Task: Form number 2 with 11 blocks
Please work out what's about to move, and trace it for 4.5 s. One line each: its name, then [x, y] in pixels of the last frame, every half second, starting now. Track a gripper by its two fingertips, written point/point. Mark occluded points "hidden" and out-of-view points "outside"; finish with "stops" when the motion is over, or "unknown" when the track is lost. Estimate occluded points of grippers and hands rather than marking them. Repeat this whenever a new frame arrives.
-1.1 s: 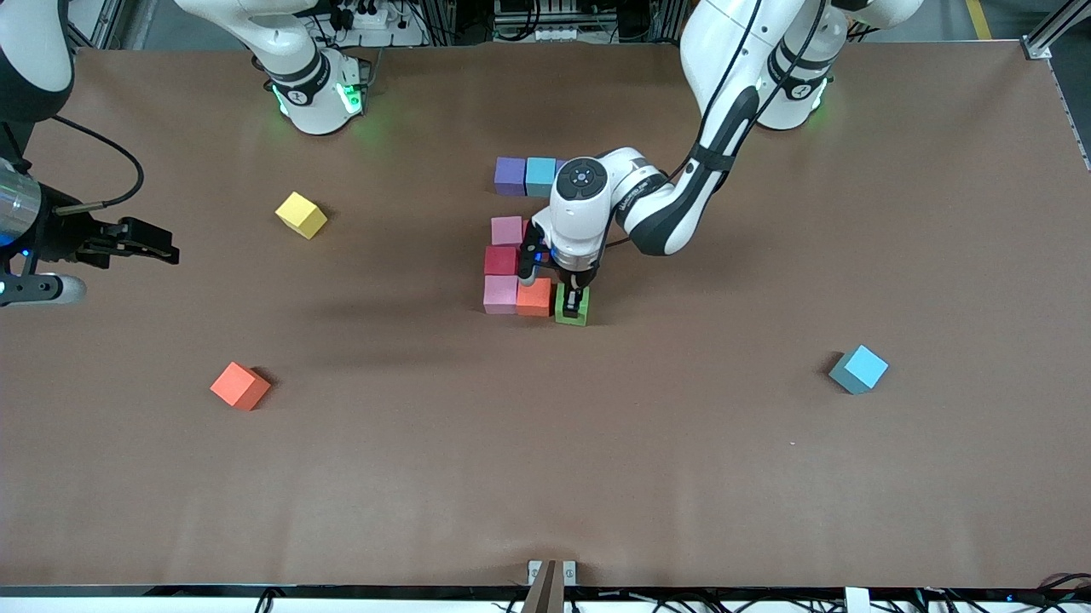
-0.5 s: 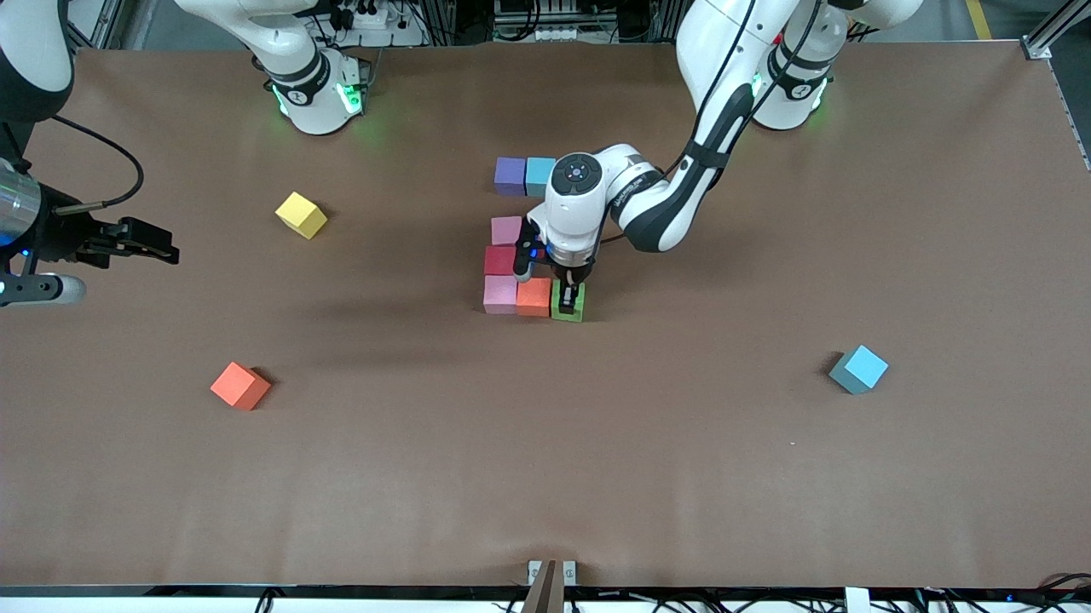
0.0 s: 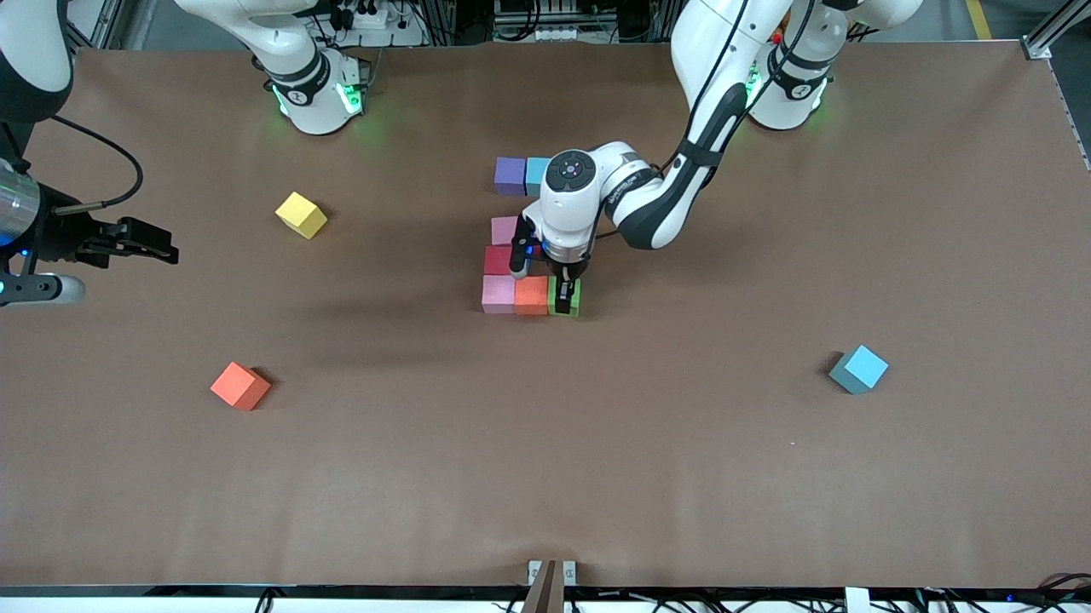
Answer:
robot's left gripper: [566, 279]/[563, 309] [567, 275]/[563, 313] [567, 262]/[563, 302] [637, 300]/[657, 347] [742, 314]/[789, 358] [838, 302]/[904, 331] [866, 271]/[936, 282] [894, 241]/[962, 237] [921, 234]/[990, 223] [906, 233]/[974, 221]
robot's right gripper: [112, 262]/[175, 258] [111, 262]/[175, 258] [111, 262]/[175, 258] [111, 262]/[174, 258] [105, 260]/[168, 259] [112, 259]/[174, 258] [109, 259]/[171, 259] [77, 256]/[144, 256] stops

